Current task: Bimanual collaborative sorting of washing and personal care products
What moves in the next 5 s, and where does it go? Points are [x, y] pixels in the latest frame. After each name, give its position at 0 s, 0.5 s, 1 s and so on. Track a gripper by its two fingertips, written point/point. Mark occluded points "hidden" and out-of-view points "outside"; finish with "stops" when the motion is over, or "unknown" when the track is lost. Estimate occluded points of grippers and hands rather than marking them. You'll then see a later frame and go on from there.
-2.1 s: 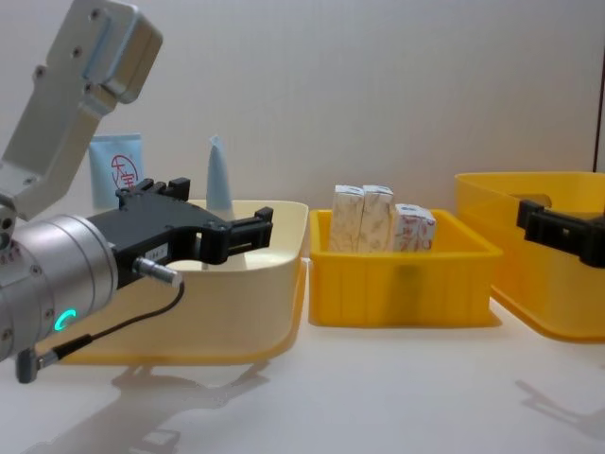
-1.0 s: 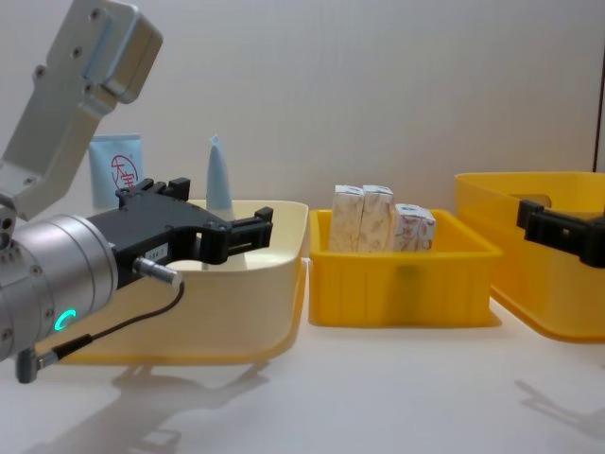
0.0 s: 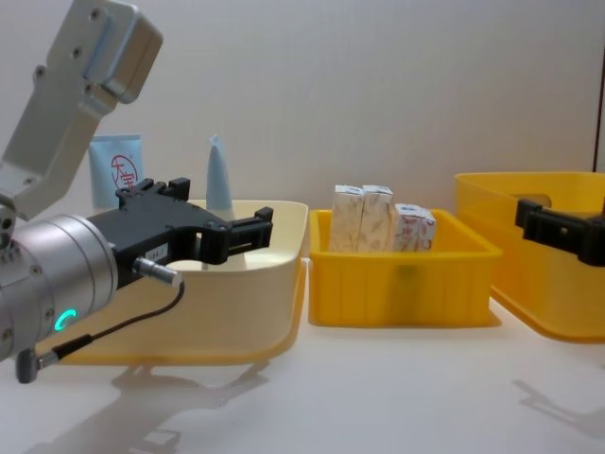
red-patterned tissue pack: [411, 254] [411, 254] [411, 254] [411, 254] [411, 254] [408, 254] [394, 252] [381, 252] [379, 244] [381, 208] [384, 171]
right gripper: [522, 213]/[603, 209] [482, 156]/[568, 149] [442, 125]/[506, 115] [413, 154]/[482, 151] [384, 182]/[458, 187] [358, 208]/[436, 216] [346, 219]/[420, 219] [352, 224]/[404, 221] [353, 217]/[401, 213] [357, 174]/[404, 172] [361, 132]/[408, 130]

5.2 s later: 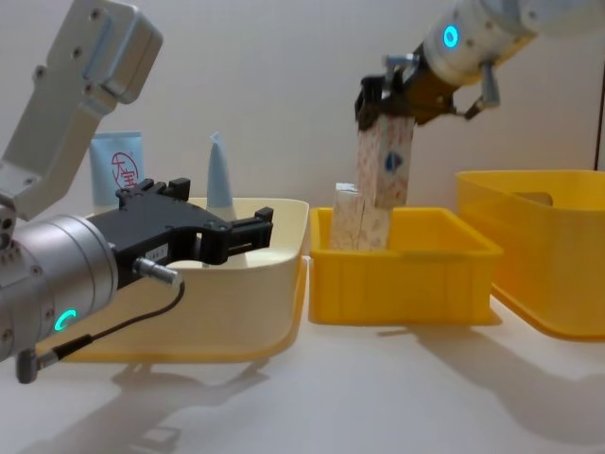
red-patterned tissue pack: [385, 156] [455, 70] [547, 84] [603, 93] hidden hidden hidden hidden hidden hidden hidden
left gripper: [181, 187]/[266, 218] [181, 187]/[266, 218] [181, 187]/[266, 218] [181, 187]/[266, 218] [181, 183]/[265, 213] [181, 169]/[261, 198] [176, 168]/[253, 190] [181, 175]/[254, 197] [187, 182]/[253, 203] [197, 188]/[247, 204] [204, 192]/[241, 204]
right gripper: [363, 115]/[409, 113] [434, 26]/[480, 26] [535, 39]/[558, 42] [599, 50]/[603, 54] [603, 53]/[603, 58] outside outside outside outside outside outside

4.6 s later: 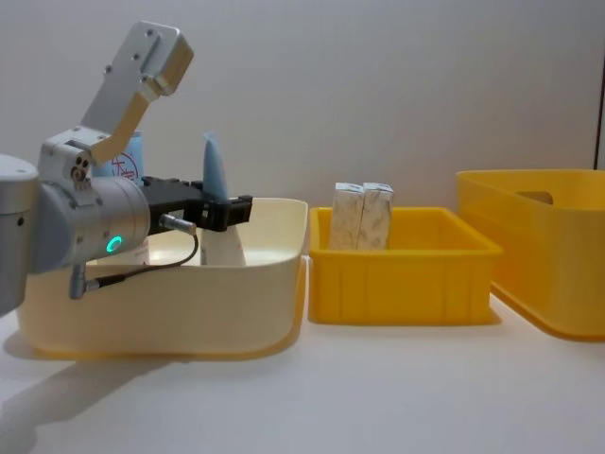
blue and white cleanser tube: [220, 225] [218, 225] [215, 224] [215, 224] [215, 224] [215, 224] [223, 190] [233, 147] [240, 84] [244, 49] [242, 41]
left gripper: [199, 189]/[246, 204] [205, 193]/[240, 203] [212, 196]/[235, 203] [214, 197]/[233, 202] [214, 197]/[233, 202] [214, 197]/[233, 202] [222, 163]/[242, 169] [233, 121]/[252, 127] [239, 52]/[258, 56] [242, 14]/[262, 17] [240, 5]/[260, 7]
right gripper: outside outside outside outside outside outside outside outside [591, 40]/[603, 40] [567, 23]/[603, 22] [530, 2]/[600, 0]

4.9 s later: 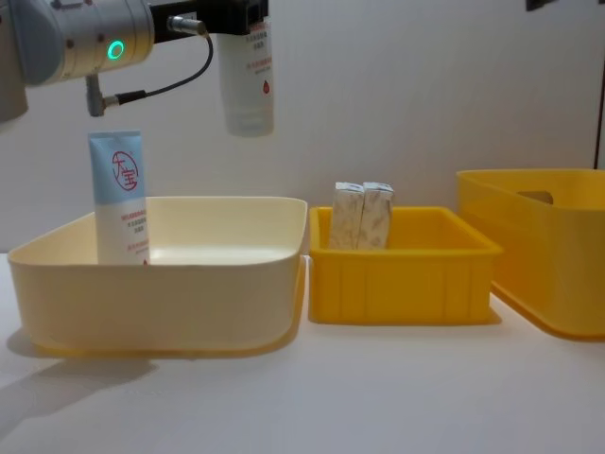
blue and white cleanser tube: [244, 41] [233, 41] [226, 45] [218, 49] [211, 49] [205, 48] [199, 47] [195, 48] [193, 48] [198, 45] [207, 45]
left gripper: [242, 5]/[262, 8] [233, 4]/[252, 7] [224, 8]/[244, 12] [216, 13]/[236, 17] [209, 14]/[229, 17] [203, 11]/[224, 15] [198, 9]/[219, 12] [194, 9]/[215, 12] [191, 9]/[212, 11] [196, 5]/[216, 8] [206, 5]/[226, 8]
right gripper: [530, 2]/[600, 0] outside outside [354, 0]/[402, 0] [333, 39]/[380, 29] [299, 105]/[343, 78] [265, 154]/[309, 115] [235, 138]/[287, 104] [207, 124]/[266, 94] [193, 121]/[246, 98] [181, 118]/[226, 99]

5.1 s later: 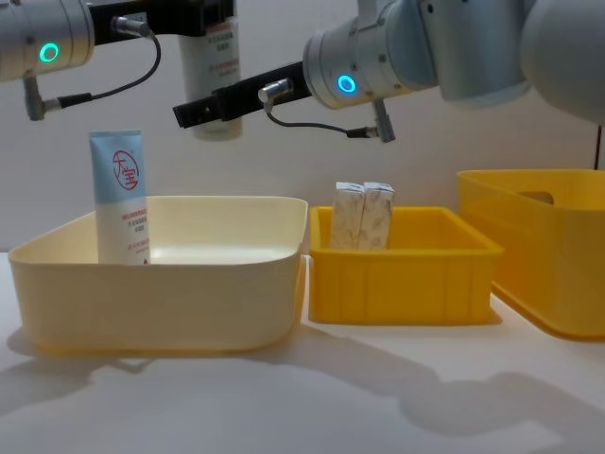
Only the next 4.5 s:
blue and white cleanser tube: [209, 45] [214, 47] [213, 49] [213, 51] [214, 51] [259, 40] [346, 22] [433, 16] [486, 33] [539, 50]
left gripper: [208, 6]/[229, 8] [213, 7]/[234, 9] [214, 7]/[235, 9] [215, 7]/[237, 9] [206, 7]/[246, 9] [195, 7]/[256, 9] stops
right gripper: [179, 117]/[222, 98] [172, 116]/[208, 100] [173, 115]/[197, 104] [172, 115]/[191, 106] [174, 115]/[193, 105] [222, 106]/[240, 97] [313, 90]/[331, 82] [403, 85]/[421, 77] [462, 102]/[480, 93] [522, 118]/[540, 109]

